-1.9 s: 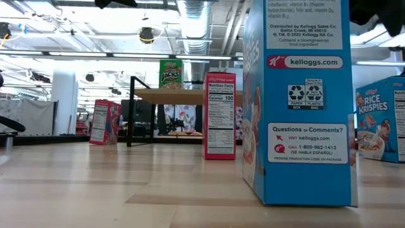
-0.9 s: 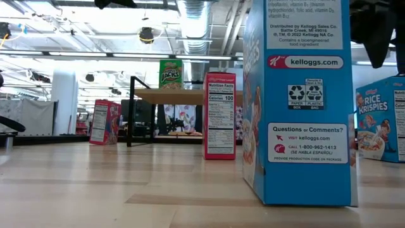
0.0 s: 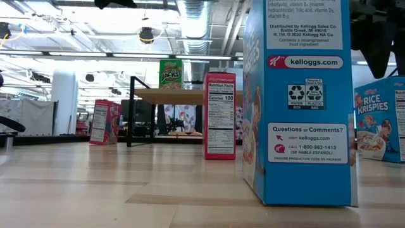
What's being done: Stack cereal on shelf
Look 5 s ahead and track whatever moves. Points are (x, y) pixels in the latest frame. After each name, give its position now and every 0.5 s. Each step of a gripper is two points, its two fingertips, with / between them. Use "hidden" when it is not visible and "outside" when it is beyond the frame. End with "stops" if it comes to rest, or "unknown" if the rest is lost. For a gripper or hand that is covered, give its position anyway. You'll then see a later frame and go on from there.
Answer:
blue Rice Krispies box: (387, 120) (386, 120) (385, 119) (385, 119) (385, 120) (385, 120) (384, 120) (384, 118) (369, 99) (346, 79) hidden
robot's right gripper: (382, 84)/outside (381, 84)/outside (375, 82)/outside (381, 82)/outside (379, 83)/outside (388, 90)/outside (395, 87)/(402, 88) (398, 85)/(398, 85) (385, 68)/(385, 68) (337, 37)/(337, 37) (295, 18)/(295, 18)

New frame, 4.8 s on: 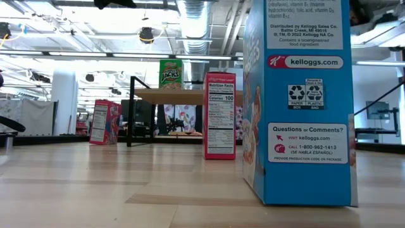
robot's right gripper: (310, 24)/(310, 25) (279, 22)/(279, 22) (262, 36)/(262, 36) (261, 57)/(261, 57) (258, 62)/(261, 64) (256, 59)/(263, 64) (260, 37)/(266, 44) (277, 29)/(282, 35) (275, 54)/(280, 61) (247, 67)/(253, 74) (249, 72)/(256, 78)

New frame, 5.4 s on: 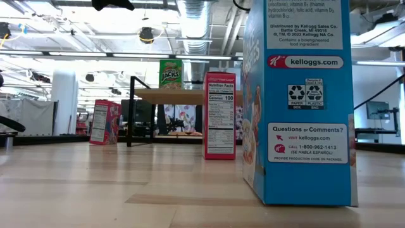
robot's right gripper: (252, 75)/(259, 80) (257, 79)/(264, 83) (259, 80)/(266, 84) (261, 76)/(267, 80) (263, 78)/(270, 81) (262, 76)/(269, 79) (266, 78)/(274, 81) (262, 75)/(270, 78) (259, 76)/(267, 80) (262, 76)/(270, 79) (269, 60)/(276, 64)

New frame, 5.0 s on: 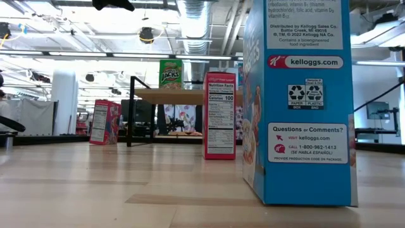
robot's right gripper: (269, 60)/(276, 64) (260, 60)/(267, 65) (253, 67)/(260, 73) (254, 68)/(261, 73) (240, 56)/(246, 63) (247, 64)/(253, 70) (250, 67)/(257, 72) (251, 67)/(258, 72) (253, 66)/(260, 72) (246, 47)/(251, 56) (229, 10)/(234, 31)

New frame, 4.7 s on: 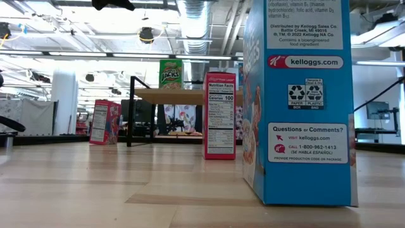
robot's left gripper: (135, 9)/outside (135, 9)/outside (129, 9)/outside (121, 4)/outside (119, 6)/outside (117, 7)/outside stops
robot's right gripper: (242, 41)/(248, 52) outside/(229, 7) outside outside outside (198, 12)/(218, 34) (210, 46)/(235, 61) (209, 53)/(238, 68) (193, 47)/(223, 65) (201, 60)/(233, 72) (199, 77)/(232, 87)

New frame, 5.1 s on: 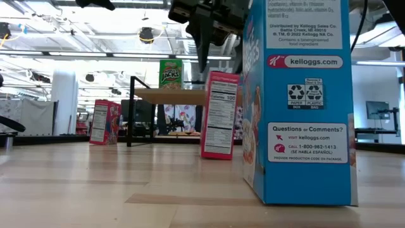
red Froot Loops box: (220, 115) (218, 115) (211, 115) (211, 115) (211, 116) (210, 116) (209, 112) (206, 104) (206, 88) (205, 72) (204, 63)
robot's right gripper: (204, 78)/(236, 88) (207, 78)/(239, 87) (207, 67)/(239, 77) (202, 68)/(233, 78) (197, 85)/(229, 94) (197, 85)/(229, 94) (202, 85)/(225, 92) (202, 72)/(220, 81) (190, 27)/(200, 40) (203, 45)/(208, 53) (217, 44)/(219, 48)

